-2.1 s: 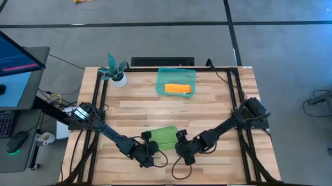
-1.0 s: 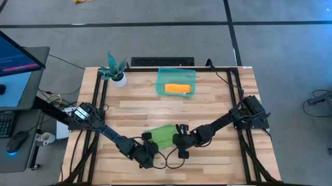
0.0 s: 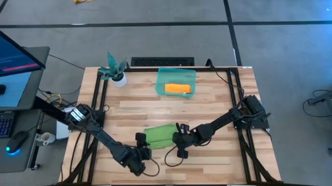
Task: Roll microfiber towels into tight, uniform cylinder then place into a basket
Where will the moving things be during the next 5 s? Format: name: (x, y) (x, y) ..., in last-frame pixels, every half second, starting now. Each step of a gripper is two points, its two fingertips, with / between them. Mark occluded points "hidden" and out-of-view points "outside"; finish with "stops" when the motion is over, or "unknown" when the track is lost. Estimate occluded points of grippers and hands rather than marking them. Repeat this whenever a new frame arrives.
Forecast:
green microfiber towel: (161, 136) (161, 136) (163, 150) (164, 153) (164, 153) (164, 152) (163, 152) (163, 151) (164, 149) (165, 148) (167, 146)
robot's left gripper: (150, 145)/(150, 149) (149, 143)/(149, 148) (147, 158)/(147, 158) (147, 163)/(147, 163) (146, 162)/(146, 162) (145, 160)/(146, 164) (141, 152)/(142, 157) (154, 163)/(153, 168) (155, 158)/(154, 163) (153, 148)/(153, 153) (154, 149)/(154, 154)
robot's right gripper: (176, 143)/(176, 143) (177, 145)/(177, 145) (180, 160)/(180, 160) (183, 164)/(183, 164) (178, 160)/(178, 160) (177, 159)/(177, 159) (177, 159)/(177, 159) (177, 159)/(177, 159) (177, 160)/(178, 160) stops

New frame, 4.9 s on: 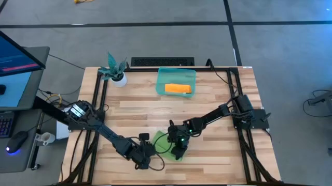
robot's left gripper: (153, 148)/(153, 153) (155, 147)/(155, 152) (153, 148)/(153, 153) (155, 155)/(156, 159) (155, 155)/(156, 159) (155, 155)/(157, 159) (155, 155)/(157, 159) (156, 154)/(157, 159) (157, 151)/(157, 156) (160, 148)/(160, 153) (157, 151)/(156, 156)
robot's right gripper: (179, 161)/(179, 161) (179, 162)/(179, 161) (177, 162)/(179, 159) (183, 159)/(185, 154) (186, 154)/(186, 147) (183, 160)/(181, 153) (182, 160)/(181, 154) (183, 157)/(182, 152) (183, 153)/(182, 151) stops

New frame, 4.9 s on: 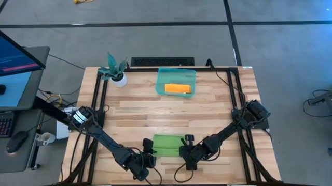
green microfiber towel: (169, 146) (169, 145) (169, 149) (170, 158) (170, 153) (170, 152) stops
robot's left gripper: (158, 152)/(157, 157) (156, 148)/(156, 152) (152, 158)/(152, 158) (151, 166)/(152, 166) (152, 164)/(152, 164) (152, 162)/(153, 163) (148, 162)/(148, 165) (162, 164)/(161, 168) (159, 155)/(159, 158) (156, 155)/(156, 158) (156, 155)/(156, 158)
robot's right gripper: (183, 153)/(183, 152) (183, 154)/(183, 153) (185, 162)/(185, 161) (188, 168)/(188, 168) (185, 159)/(185, 158) (185, 156)/(185, 155) (186, 156)/(186, 155) (186, 156)/(186, 155) (186, 156)/(187, 155) (186, 157)/(187, 155) (187, 159)/(188, 155)

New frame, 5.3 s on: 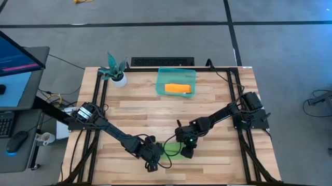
robot's left gripper: (156, 155)/(156, 158) (156, 155)/(156, 159) (156, 155)/(156, 159) (156, 155)/(156, 159) (156, 155)/(156, 159) (157, 155)/(157, 159) (155, 152)/(155, 155) (166, 149)/(166, 153) (169, 149)/(169, 153) (166, 150)/(166, 154) (162, 152)/(163, 155)
robot's right gripper: (187, 158)/(188, 155) (186, 157)/(187, 154) (188, 152)/(189, 149) (186, 149)/(186, 145) (179, 155)/(179, 152) (183, 150)/(183, 149) stops

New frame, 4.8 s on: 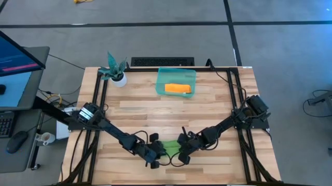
green microfiber towel: (170, 148) (169, 148) (169, 148) (170, 148) (170, 148) (168, 147) (166, 145) (164, 145) (164, 144) (166, 147) (169, 156)
robot's left gripper: (164, 150)/(164, 154) (161, 151)/(161, 155) (159, 150)/(159, 154) (159, 150)/(159, 154) (159, 150)/(159, 153) (160, 150)/(160, 154) (152, 146)/(152, 149) (151, 150)/(150, 155) (151, 143)/(151, 150) (149, 148)/(149, 148) (149, 162)/(149, 163)
robot's right gripper: (180, 149)/(180, 149) (180, 151)/(181, 149) (183, 151)/(184, 148) (185, 158)/(184, 154) (181, 157)/(179, 149) (180, 153)/(179, 146) (178, 150)/(178, 146) (177, 150)/(178, 146) (177, 150)/(177, 147) (178, 155)/(178, 154) (184, 168)/(184, 167)

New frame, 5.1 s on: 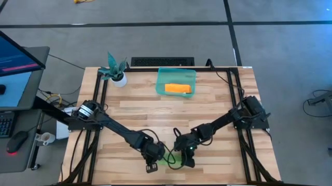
robot's left gripper: (150, 163)/(150, 163) (151, 161)/(151, 161) (151, 158)/(151, 159) (145, 147)/(146, 152) (158, 167)/(156, 171) (159, 158)/(159, 162) (158, 151)/(158, 154) (157, 152)/(158, 156) (156, 155)/(157, 158) stops
robot's right gripper: (186, 169)/(186, 169) (185, 166)/(185, 165) (183, 164)/(184, 164) (184, 165)/(184, 164) (183, 164)/(183, 164) (183, 164)/(183, 164) (184, 165)/(184, 165) (182, 166)/(184, 162) (185, 163)/(187, 157) (187, 158)/(186, 150) (182, 167)/(179, 159)

